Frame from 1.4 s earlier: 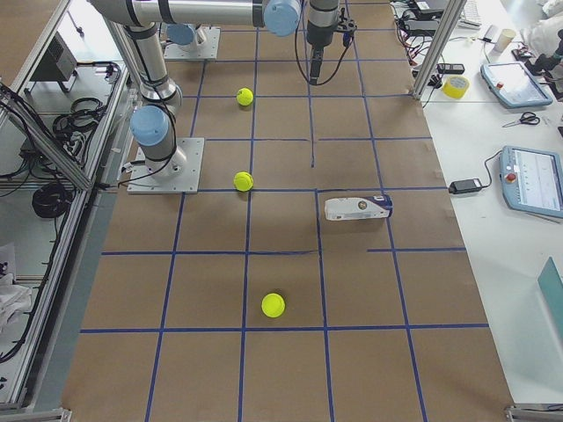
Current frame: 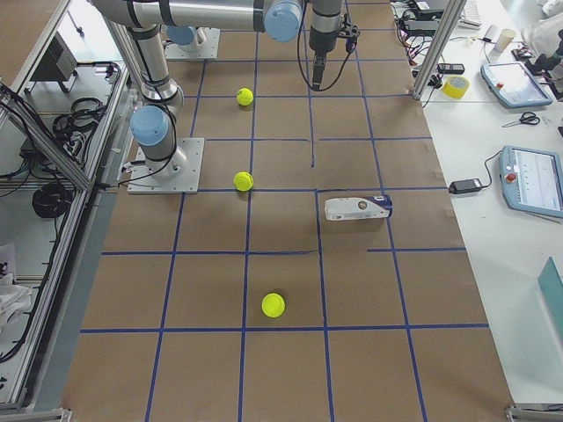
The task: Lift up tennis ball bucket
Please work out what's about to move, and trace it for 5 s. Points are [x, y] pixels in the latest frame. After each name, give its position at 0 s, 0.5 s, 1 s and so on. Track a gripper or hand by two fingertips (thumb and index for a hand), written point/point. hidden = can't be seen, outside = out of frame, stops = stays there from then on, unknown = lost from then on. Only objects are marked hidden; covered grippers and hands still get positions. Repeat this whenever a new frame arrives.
white tennis ball can: [358, 208] [358, 208] [358, 208] [358, 208] [358, 208] [358, 208] [358, 208] [359, 206] [362, 200] [363, 180] [362, 148]
robot's right gripper: [318, 70]/[315, 88] [340, 100]/[338, 119] [359, 157]/[361, 178] [363, 191]/[367, 213] [356, 196]/[360, 219] [353, 199]/[357, 221] [353, 200]/[356, 222] [351, 203]/[355, 220] [353, 200]/[358, 215] [357, 175]/[365, 188] [357, 147]/[369, 156]

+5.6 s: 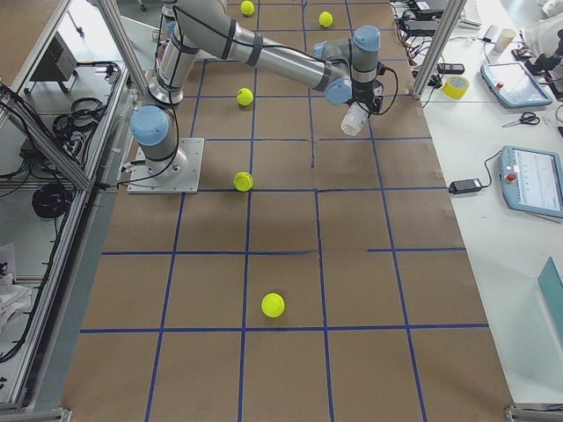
white tennis ball can: [362, 109] [350, 91] [339, 85] [327, 80] [318, 76] stops
human hand: outside outside outside outside [530, 48]/[536, 53] [528, 45]/[533, 50] [526, 41]/[530, 46] stops
robot's left gripper: outside/[295, 1] outside/[293, 2] outside/[293, 2] outside/[294, 0] outside outside outside outside outside outside/[306, 4] [313, 17]/[316, 23]
robot's right gripper: [353, 113]/[369, 118] [340, 96]/[356, 96] [326, 85]/[341, 84] [314, 79]/[328, 77] [310, 82]/[322, 79] [308, 84]/[321, 81] [306, 81]/[325, 77] [308, 72]/[327, 68] [317, 56]/[338, 55] [319, 56]/[341, 63] [309, 53]/[326, 65]

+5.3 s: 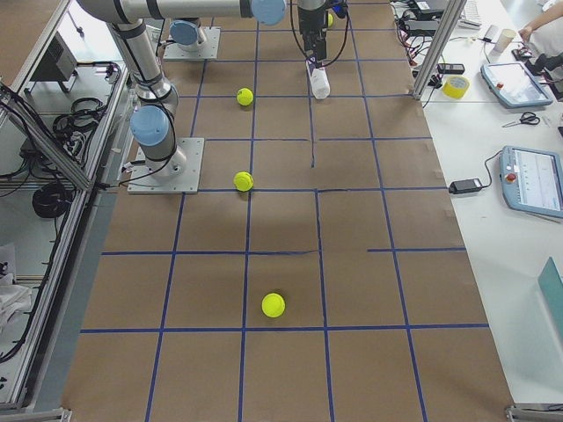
white tennis ball can: [318, 77] [318, 77] [318, 77] [318, 77] [318, 77] [321, 72] [326, 64] [331, 55] [335, 52] [339, 52] [342, 52]
robot's left gripper: [318, 31]/[322, 36] [320, 52]/[324, 55] [317, 56]/[322, 58] [314, 57]/[319, 58] [313, 59]/[318, 59] [313, 61]/[317, 62] [321, 53]/[323, 54] [334, 39]/[335, 39] [341, 32]/[341, 32] [344, 33]/[344, 33] [346, 40]/[346, 40]

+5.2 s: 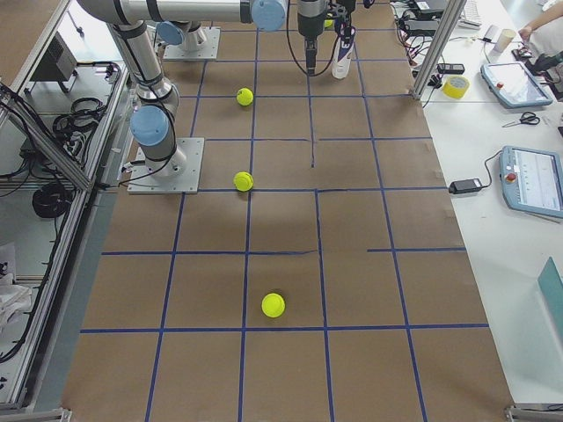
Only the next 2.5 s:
robot's left gripper: [346, 39]/[346, 42] [343, 32]/[346, 42] [337, 14]/[340, 25] outside/[328, 2] outside outside

